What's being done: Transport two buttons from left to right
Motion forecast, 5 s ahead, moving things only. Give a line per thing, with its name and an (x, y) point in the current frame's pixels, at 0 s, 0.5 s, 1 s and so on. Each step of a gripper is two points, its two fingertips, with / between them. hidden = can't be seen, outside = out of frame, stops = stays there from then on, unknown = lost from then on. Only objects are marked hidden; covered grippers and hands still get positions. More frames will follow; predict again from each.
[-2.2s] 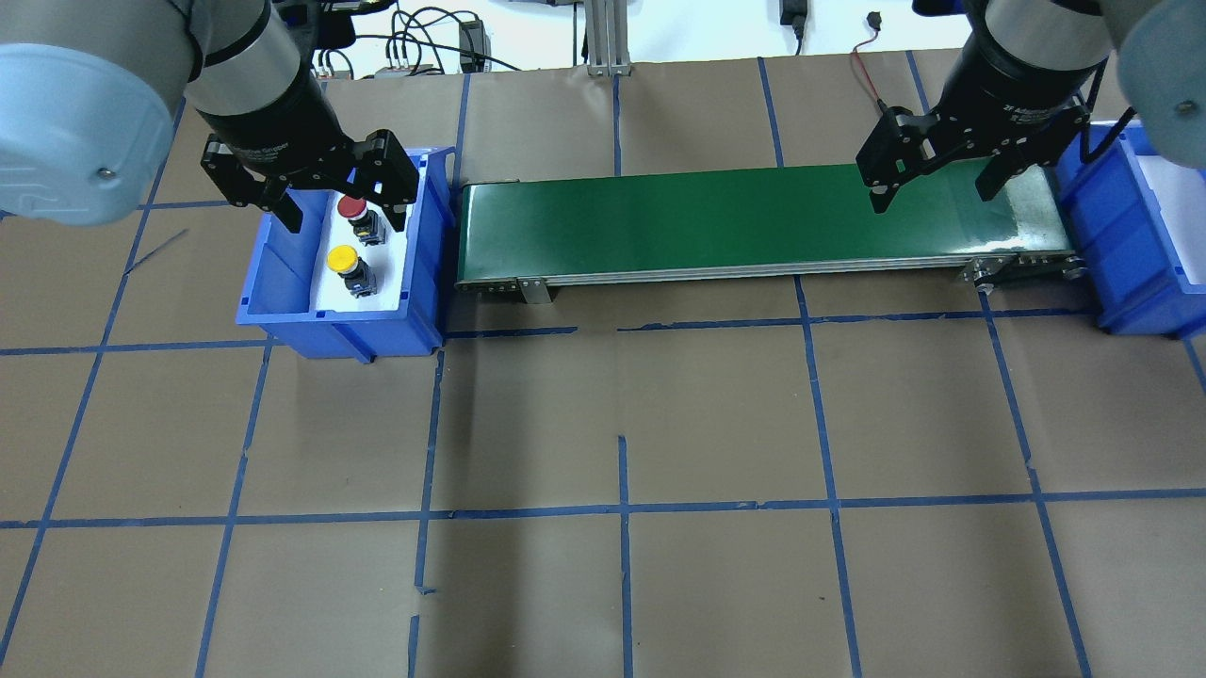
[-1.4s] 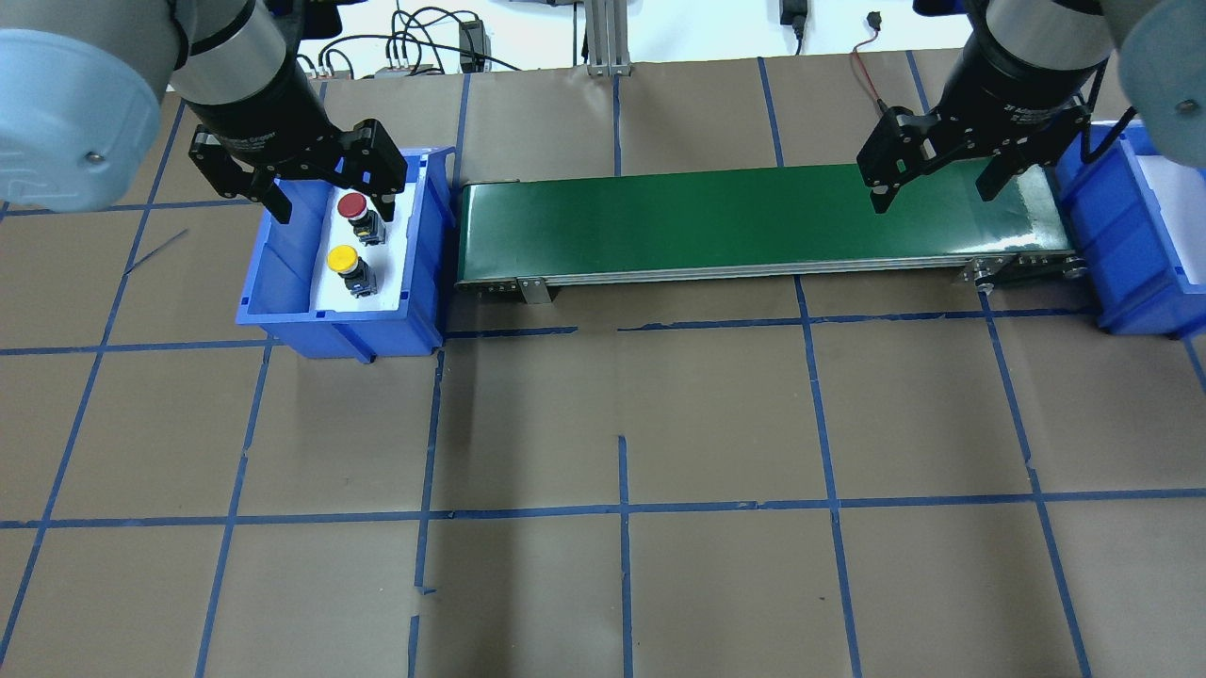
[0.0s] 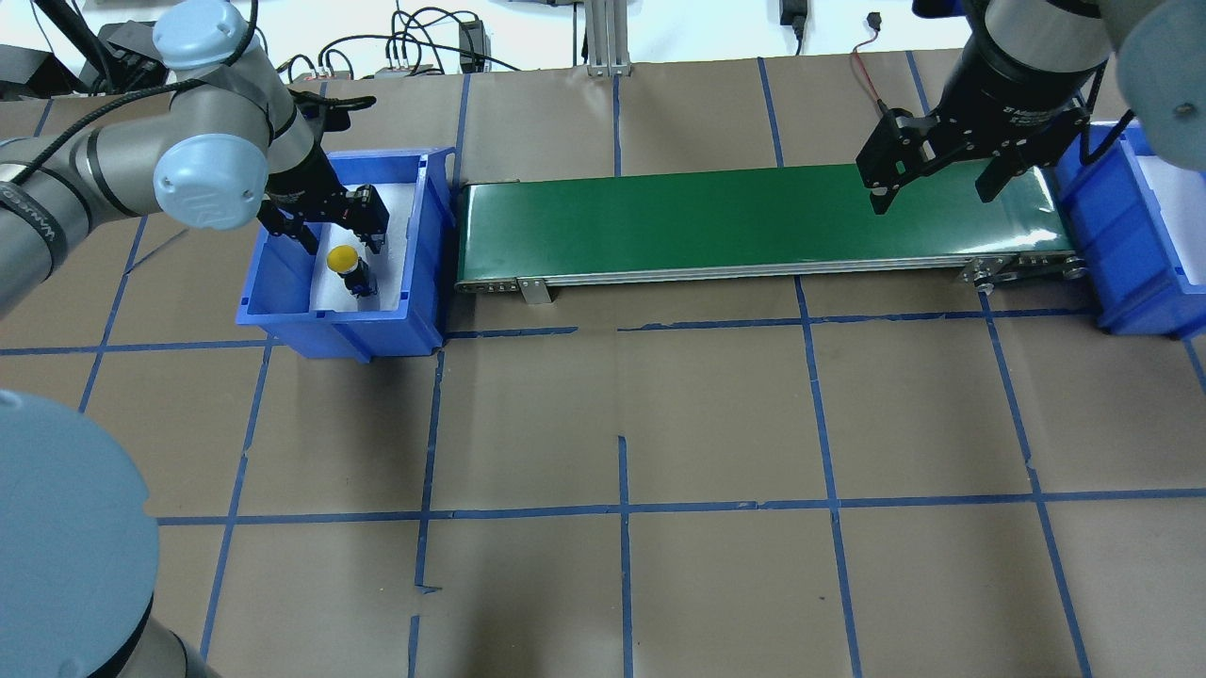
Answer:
yellow push button: (350, 271) (350, 271) (339, 248) (324, 183) (416, 183) (458, 207) (472, 217) (483, 223) (495, 223) (504, 222) (513, 222)
robot's left gripper: (317, 250)/(376, 248) (328, 261)/(368, 260) (322, 241)/(352, 241) (306, 175)/(340, 175) (414, 181)/(447, 180) (451, 206)/(482, 206) (456, 213)/(486, 214) (446, 205)/(493, 207) (391, 189)/(469, 193) (311, 237)/(401, 238) (305, 260)/(398, 261)

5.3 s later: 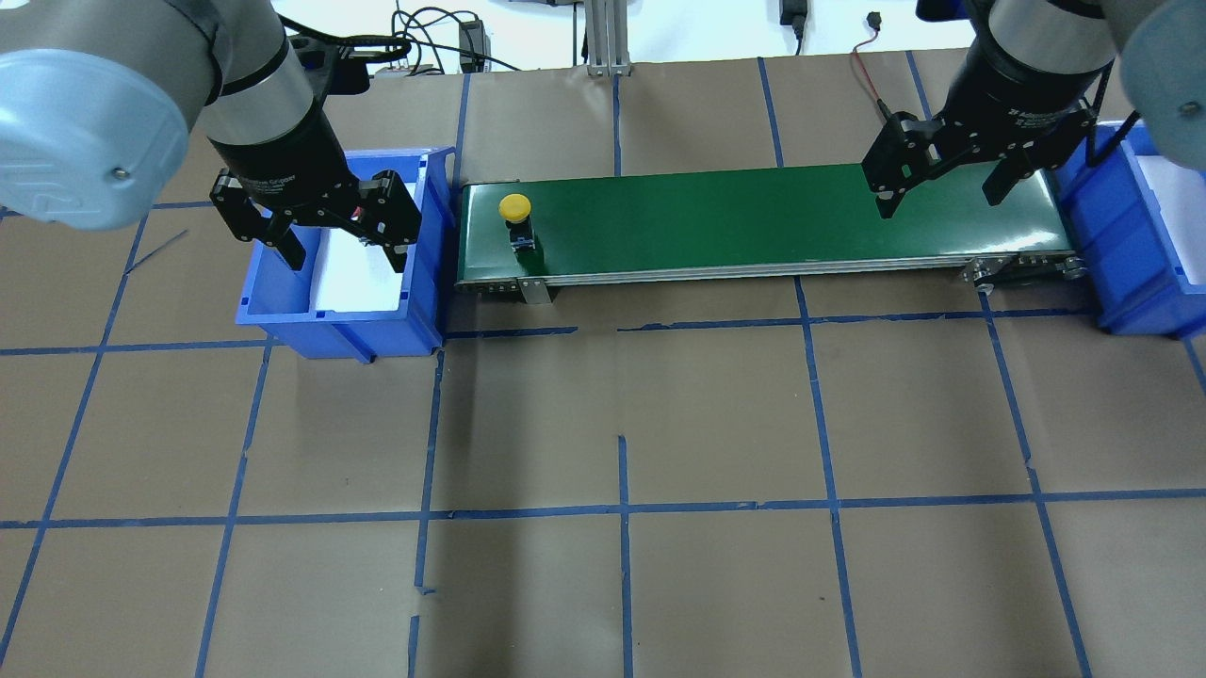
yellow push button: (518, 222) (527, 221) (537, 220) (549, 220) (560, 220) (570, 220) (579, 219) (589, 218) (599, 218) (608, 218) (618, 217)
red push button: hidden hidden hidden hidden (360, 218) (359, 219) (359, 220) (355, 217) (339, 203) (307, 188) (276, 199)
robot's left gripper: (306, 263)/(398, 264) (307, 264)/(399, 266) (302, 241)/(393, 241) (245, 179)/(328, 181) (258, 192)/(329, 194) (308, 208)/(369, 206) (320, 218)/(377, 216) (333, 216)/(373, 215) (339, 210)/(363, 209) (283, 179)/(312, 178) (238, 202)/(273, 202)

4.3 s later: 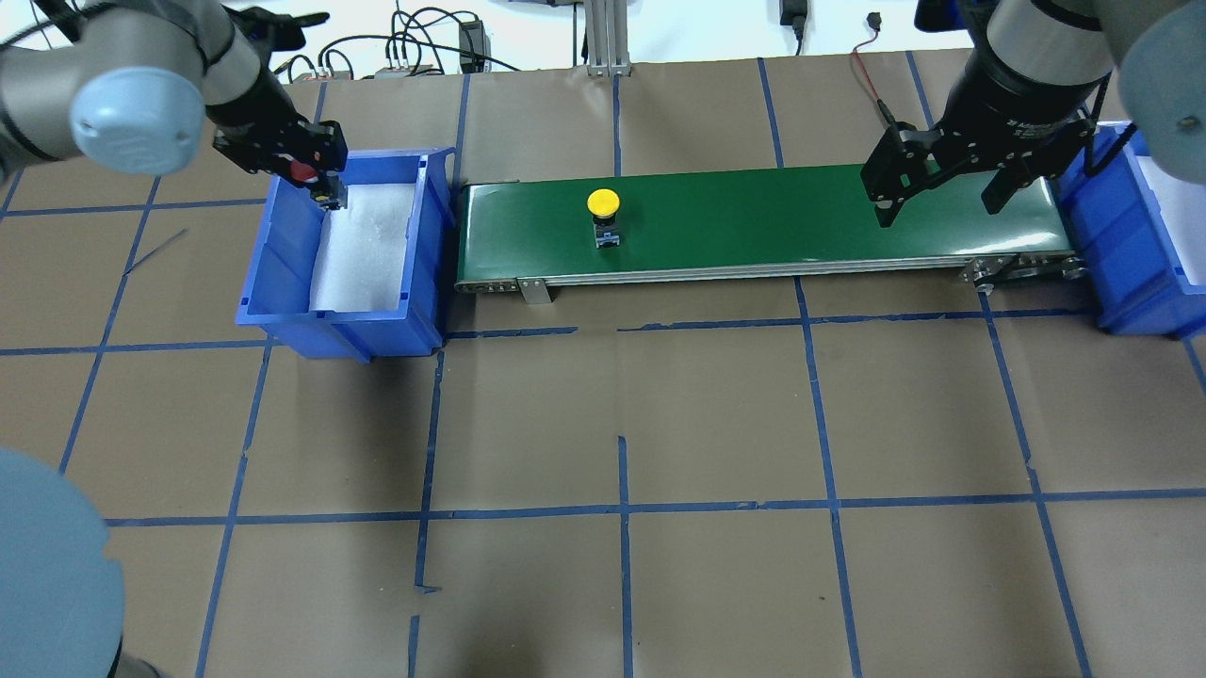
yellow push button: (605, 218) (614, 218) (624, 217) (633, 217) (640, 215) (652, 215) (662, 215) (670, 215) (680, 213) (690, 213) (699, 213)
red push button: (317, 185) (286, 196) (256, 207) (324, 210) (416, 202) (456, 185) (481, 211) (486, 222) (498, 225) (509, 225) (518, 224)
robot's left gripper: (308, 185)/(335, 184) (243, 193)/(277, 193) (235, 209)/(270, 210) (287, 211)/(321, 211) (407, 204)/(439, 205) (443, 180)/(472, 180) (466, 212)/(493, 212) (473, 223)/(499, 223) (464, 219)/(506, 218) (411, 193)/(486, 192) (357, 251)/(450, 252)

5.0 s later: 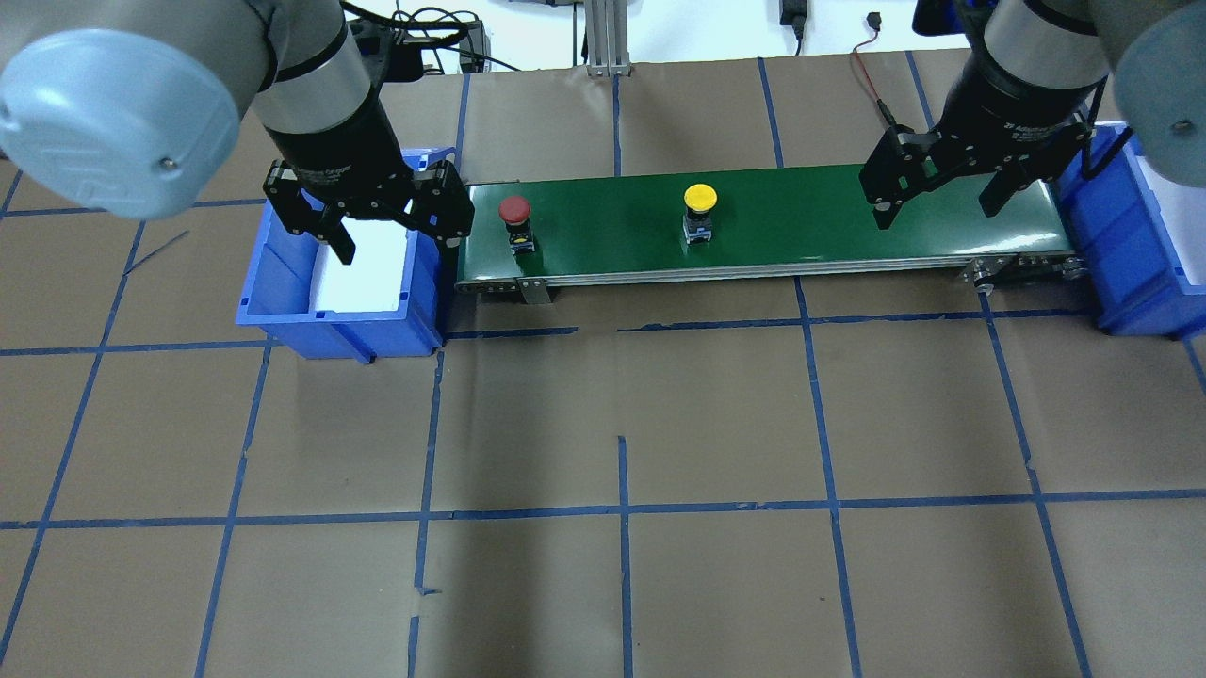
yellow push button: (699, 213) (709, 212) (719, 211) (728, 211) (738, 211) (748, 210) (759, 209) (771, 209) (780, 209) (787, 208) (800, 207)
red push button: (518, 224) (528, 223) (538, 223) (547, 222) (557, 222) (567, 222) (578, 220) (589, 220) (598, 220) (604, 219) (618, 218)
robot's left gripper: (356, 253)/(449, 254) (317, 259)/(413, 260) (287, 260)/(384, 255) (288, 254)/(386, 249) (305, 262)/(401, 257) (331, 265)/(426, 263) stops
robot's right gripper: (884, 220)/(982, 209) (889, 198)/(988, 185) (888, 200)/(988, 192) (887, 211)/(987, 206) (886, 180)/(990, 181) (880, 185)/(984, 187) (878, 189)/(983, 197) (874, 196)/(976, 200) stops

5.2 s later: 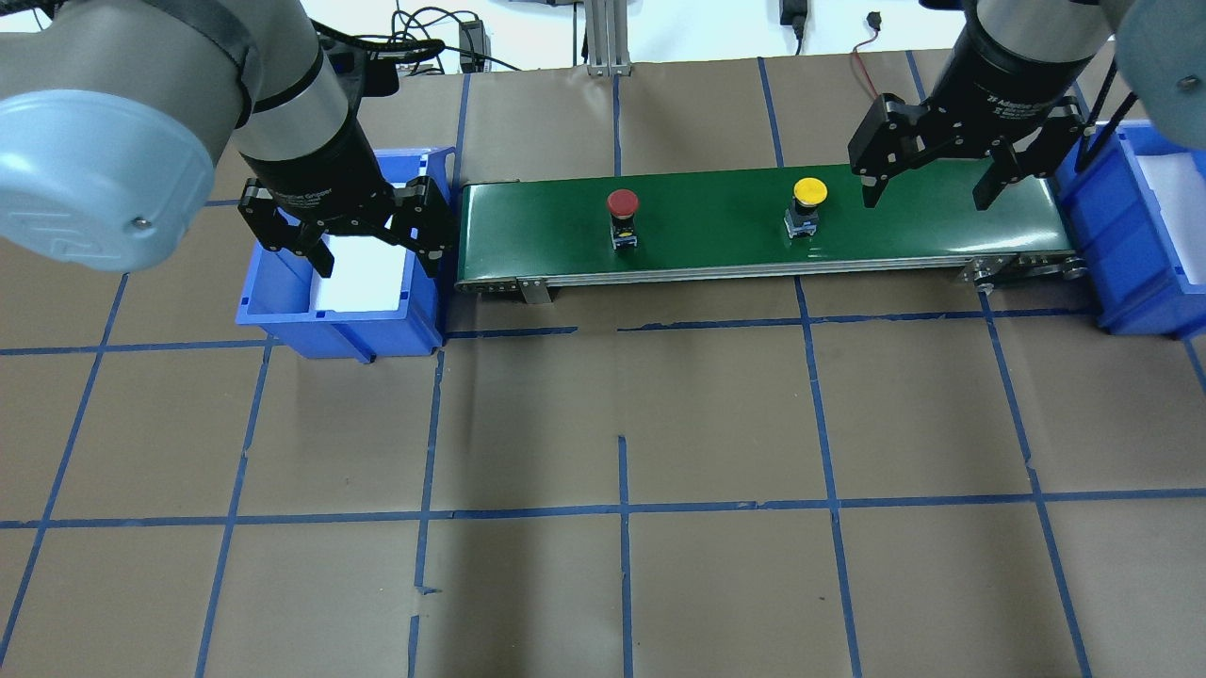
yellow push button: (805, 207) (815, 207) (825, 206) (836, 205) (847, 205) (858, 205) (869, 203) (878, 203) (904, 195) (1077, 163) (1144, 178)
red push button: (624, 218) (632, 218) (644, 217) (655, 217) (665, 217) (675, 215) (686, 215) (697, 215) (705, 215) (717, 213) (728, 212)
robot's right gripper: (872, 200)/(974, 203) (871, 213)/(972, 216) (873, 199)/(967, 196) (864, 180)/(943, 174) (854, 184)/(925, 178) (854, 182)/(925, 176) (853, 189)/(923, 182) (853, 197)/(916, 189) (894, 189)/(921, 186) (1053, 149)/(1083, 144) outside

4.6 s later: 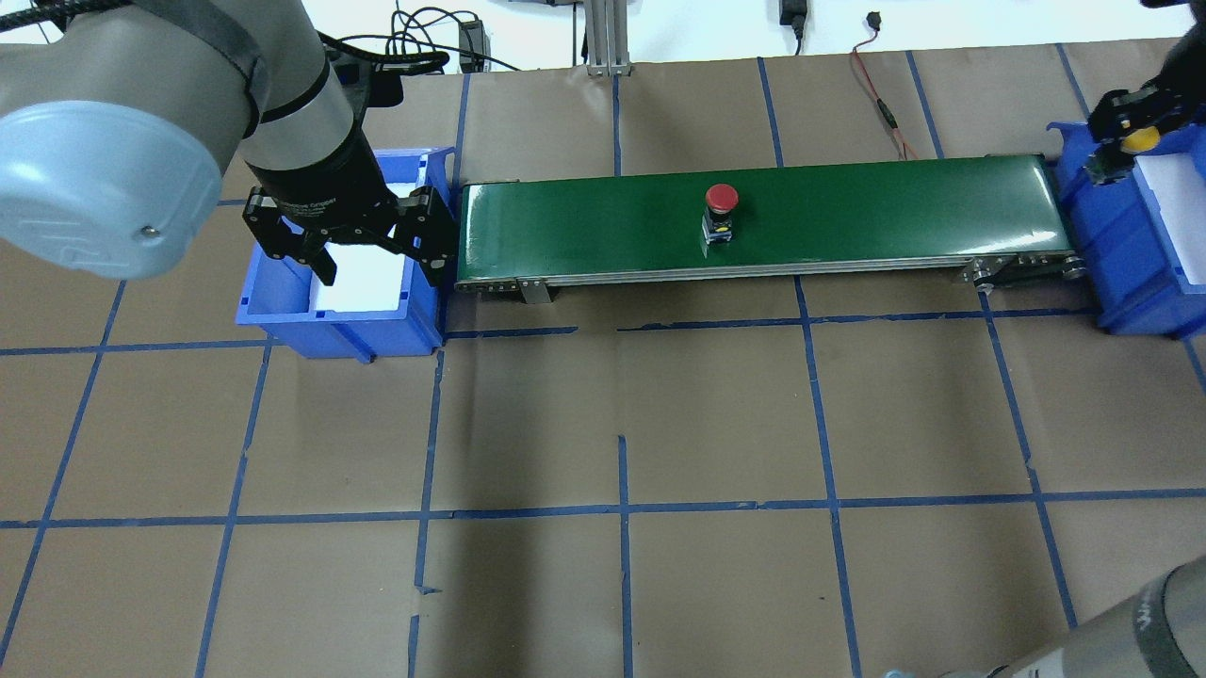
yellow push button: (1121, 154) (1151, 184) (1181, 214) (1202, 235) stops
red push button: (720, 213) (730, 212) (741, 211) (752, 211) (763, 211) (776, 210) (788, 209) (797, 209) (811, 209) (820, 209) (829, 207)
robot's right gripper: (1102, 146)/(1134, 141) outside outside (1204, 227)/outside (1203, 219)/outside outside (1176, 184)/outside (986, 178)/(1072, 178) (952, 206)/(1026, 199) (945, 213)/(1016, 206) (943, 202)/(1016, 199)

